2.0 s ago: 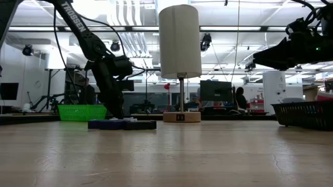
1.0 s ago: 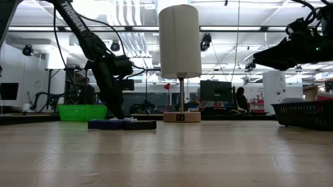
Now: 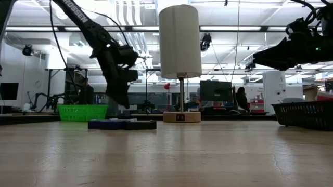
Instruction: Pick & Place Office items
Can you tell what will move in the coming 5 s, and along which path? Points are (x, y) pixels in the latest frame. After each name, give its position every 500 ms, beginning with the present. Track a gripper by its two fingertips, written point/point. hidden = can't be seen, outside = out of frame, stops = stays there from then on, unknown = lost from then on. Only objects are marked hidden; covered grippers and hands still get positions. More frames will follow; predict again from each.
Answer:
small white plastic item: (127, 108) (108, 86) (86, 85) (81, 99) (81, 103) (80, 105) hidden hidden hidden hidden hidden
robot's left gripper: (125, 109)/(127, 109) (105, 87)/(110, 87) (84, 86)/(91, 87) (79, 101)/(86, 101) (79, 104)/(86, 104) (78, 106)/(86, 106) (78, 106)/(88, 106) (78, 106)/(89, 106) (78, 106)/(90, 105) (94, 93)/(104, 91) (113, 83)/(117, 79)

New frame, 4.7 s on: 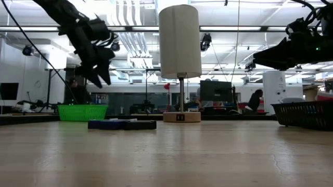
small white plastic item: (123, 122) (123, 122) (123, 122) (123, 122) (123, 122) (123, 122) (123, 122) (123, 122) (126, 121) (128, 119) (129, 107)
robot's left gripper: (101, 88)/(109, 85) (123, 76)/(123, 72) (136, 74)/(130, 72) (135, 98)/(128, 100) (132, 112)/(126, 115) (128, 116)/(121, 118) (124, 126)/(118, 128) (124, 125)/(118, 127) (125, 125)/(122, 126) (128, 121)/(127, 121) (129, 107)/(131, 107)

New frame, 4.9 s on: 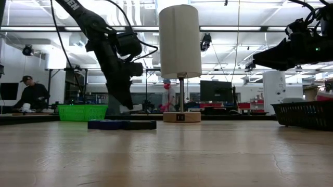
small white plastic item: (131, 108) (125, 102) (113, 92) (93, 89) (89, 96) (85, 102) (85, 106) (85, 105) hidden hidden hidden
robot's left gripper: (129, 110)/(131, 109) (125, 107)/(128, 106) (110, 94)/(116, 92) (88, 90)/(95, 90) (82, 94)/(89, 94) (81, 104)/(89, 104) (81, 107)/(89, 108) (81, 107)/(90, 107) (80, 107)/(92, 107) (88, 99)/(99, 98) (94, 90)/(107, 88)

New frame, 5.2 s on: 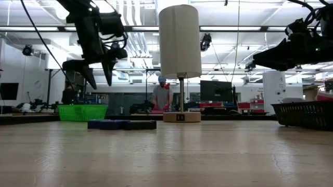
small dark blue box: (98, 124) (98, 124) (98, 124) (98, 124) (98, 124) (98, 124) (98, 124) (97, 124) (96, 124) (100, 123) (97, 113)
robot's left gripper: (95, 89)/(109, 86) (90, 89)/(109, 85) (93, 101)/(114, 98) (89, 108)/(111, 107) (90, 114)/(112, 114) (89, 120)/(110, 121) (85, 128)/(107, 128) (89, 129)/(104, 129) (91, 127)/(105, 127) (95, 124)/(109, 124) (91, 115)/(105, 115)

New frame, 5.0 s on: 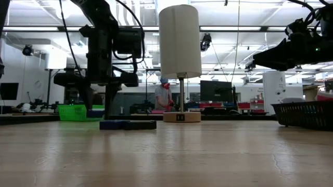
small dark blue box: (97, 113) (87, 98) (78, 86) (76, 87) (78, 90) (80, 96) (81, 101) (81, 102) hidden hidden hidden
robot's left gripper: (91, 115)/(105, 115) (83, 97)/(96, 97) (75, 85)/(86, 86) (72, 88)/(82, 89) (72, 90)/(82, 90) (74, 95)/(84, 96) (76, 103)/(85, 104) (76, 104)/(86, 105) (75, 104)/(87, 105) (86, 94)/(98, 94) (94, 91)/(107, 91)

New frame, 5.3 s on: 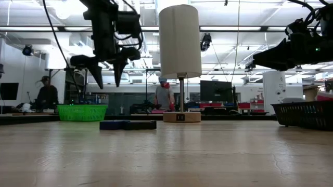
robot's left gripper: (101, 89)/(116, 87) (107, 86)/(128, 81) (104, 96)/(128, 92) (105, 110)/(130, 109) (106, 117)/(130, 117) (106, 122)/(131, 122) (105, 125)/(129, 125) (107, 125)/(127, 125) (110, 126)/(123, 126) (110, 126)/(124, 126) (108, 120)/(122, 120)

